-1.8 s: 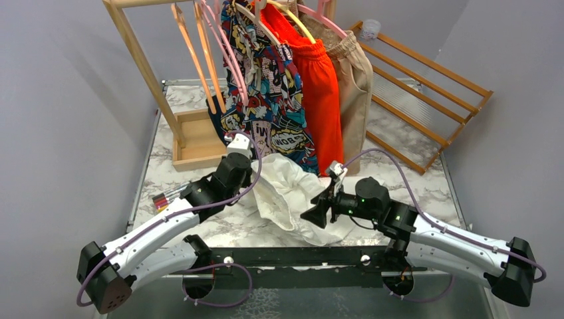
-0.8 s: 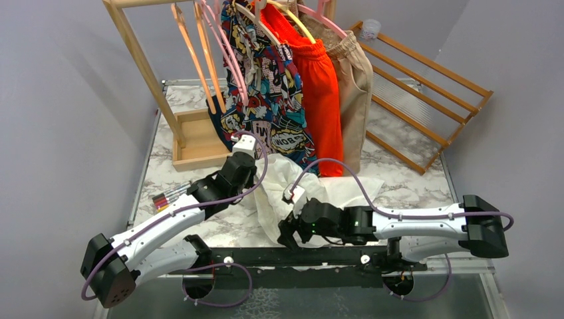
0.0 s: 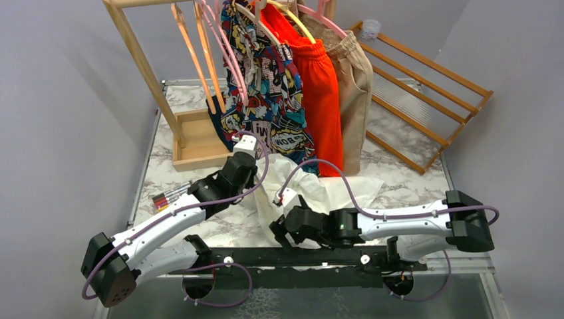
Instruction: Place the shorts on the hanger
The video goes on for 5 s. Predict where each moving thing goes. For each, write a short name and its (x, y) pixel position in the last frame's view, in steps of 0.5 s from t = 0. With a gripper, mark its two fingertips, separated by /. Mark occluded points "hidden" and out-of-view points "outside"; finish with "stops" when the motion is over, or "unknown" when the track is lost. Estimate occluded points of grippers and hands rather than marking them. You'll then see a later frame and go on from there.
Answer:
white shorts: (307, 201) (307, 201) (301, 188) (274, 142) (263, 160) (276, 160) (283, 162) (281, 164) (283, 173) (282, 194) (281, 207)
robot's left gripper: (250, 170)/(250, 170) (250, 170)/(250, 170) (252, 162)/(252, 162) (209, 104)/(209, 104) (203, 111)/(203, 111) (199, 98)/(199, 98) (230, 95)/(230, 95) (204, 107)/(204, 107) (239, 123)/(239, 123) (187, 164)/(187, 164) (255, 142)/(255, 142)
robot's right gripper: (276, 237)/(293, 218) (284, 235)/(292, 227) (302, 201)/(302, 201) (330, 89)/(330, 89) (327, 107)/(327, 107) (360, 123)/(360, 123) (323, 112)/(323, 112) (371, 127)/(371, 127) (308, 143)/(308, 143) (374, 161)/(374, 161) (300, 153)/(300, 153)

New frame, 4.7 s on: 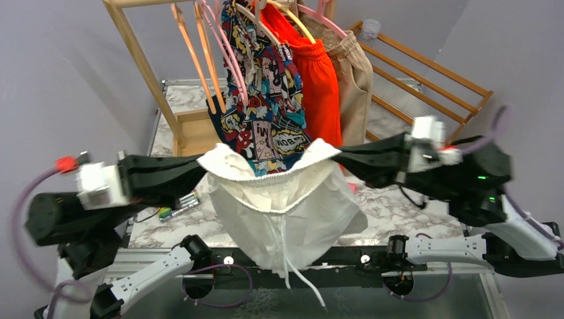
white shorts: (280, 204) (281, 209) (283, 213) (284, 218) stops
robot's left gripper: (215, 153)/(215, 153) (253, 149)/(253, 149) (246, 137)/(246, 137) (250, 172)/(250, 172) (251, 180)/(251, 180) (251, 184)/(251, 184) (249, 184)/(258, 184) (243, 181)/(267, 181) (233, 177)/(258, 177) (228, 173)/(255, 175) (214, 165)/(240, 160)
robot's right gripper: (325, 148)/(325, 148) (312, 149)/(312, 149) (320, 148)/(320, 148) (315, 177)/(315, 177) (315, 190)/(315, 190) (314, 201)/(318, 200) (308, 206)/(318, 201) (301, 207)/(315, 197) (297, 210)/(307, 198) (290, 207)/(301, 195) (296, 195)/(308, 184)

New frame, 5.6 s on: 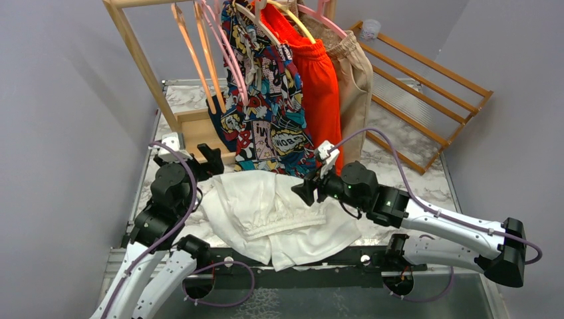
robot's left gripper: (190, 154)/(218, 149) (210, 173)/(234, 166) (231, 194)/(253, 186) (236, 203)/(258, 195) (236, 201)/(258, 196) (253, 203)/(277, 208) (258, 206)/(283, 217) (254, 211)/(278, 223) (257, 206)/(264, 208) (252, 186)/(252, 186) (255, 172)/(255, 172)
robot's right gripper: (292, 187)/(304, 174) (296, 207)/(309, 196) (314, 220)/(331, 217) (316, 220)/(316, 220) (312, 191)/(312, 191) (322, 175)/(322, 175) (321, 176)/(321, 176) (320, 177)/(320, 177) (319, 178)/(319, 178) (312, 184)/(321, 183) (312, 186)/(326, 179)

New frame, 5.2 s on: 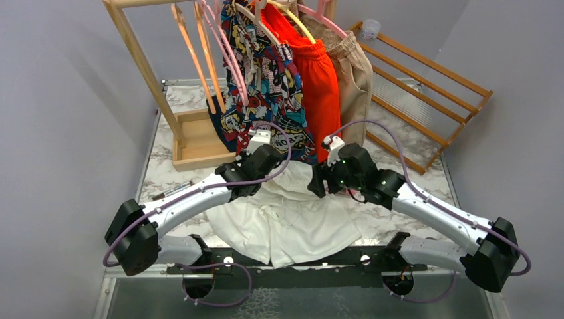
robot's left gripper: (254, 167)/(254, 167) (251, 160)/(251, 160) (253, 158)/(253, 158) (252, 156)/(252, 156) (261, 164)/(261, 164) (249, 179)/(249, 179) (247, 190)/(247, 190) (250, 190)/(252, 190) (243, 186)/(262, 185) (234, 170)/(261, 171) (199, 129)/(232, 131)
robot's right gripper: (309, 186)/(324, 177) (306, 197)/(322, 185) (310, 197)/(324, 188) (321, 180)/(321, 180) (318, 178)/(318, 178) (329, 184)/(329, 184) (325, 195)/(325, 195) (320, 202)/(322, 202) (312, 201)/(324, 197) (307, 189)/(323, 184) (308, 178)/(320, 167)

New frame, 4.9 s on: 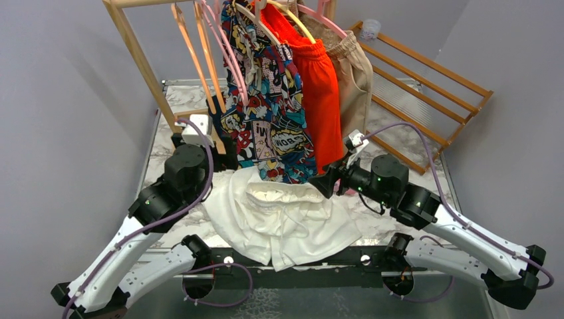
pink plastic hanger: (224, 42) (224, 42) (224, 42) (224, 42) (224, 42) (224, 42) (225, 42) (231, 42) (232, 40) (226, 46) (226, 79)
robot's left gripper: (205, 142)/(236, 144) (204, 93)/(236, 94) (184, 75)/(203, 74) (195, 55)/(214, 53) (229, 51)/(246, 50) (228, 54)/(248, 53) (231, 59)/(246, 59) (237, 63)/(244, 62) (231, 62)/(232, 62) (221, 65)/(223, 65) (217, 98)/(218, 98)

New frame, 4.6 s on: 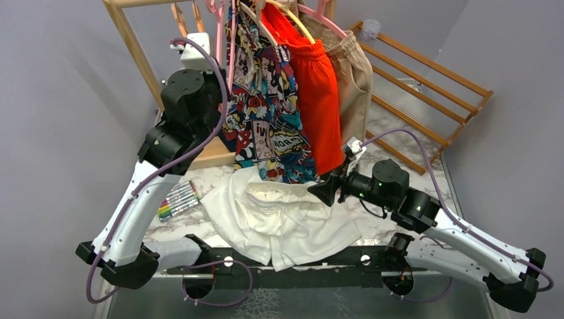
pink plastic hanger: (225, 48) (227, 91) (231, 117) (236, 137) (241, 157) (242, 157) (243, 158) (249, 157) (263, 173) (286, 198) (296, 212)
robot's left gripper: (221, 69)/(223, 69) (217, 115)/(218, 115) (219, 148)/(220, 149) (223, 174)/(224, 174) (228, 175)/(229, 175) (228, 175)/(229, 175) (229, 178)/(230, 179) (218, 176)/(242, 187) (194, 172)/(220, 187) (211, 164)/(233, 195) (242, 157)/(253, 197)
robot's right gripper: (309, 187)/(319, 176) (308, 180)/(318, 167) (291, 178)/(300, 165) (260, 172)/(270, 164) (233, 160)/(248, 160) (229, 156)/(243, 161) (228, 156)/(234, 159) (235, 165)/(237, 166) (253, 195)/(255, 194) (300, 233)/(300, 231) (312, 244)/(311, 241)

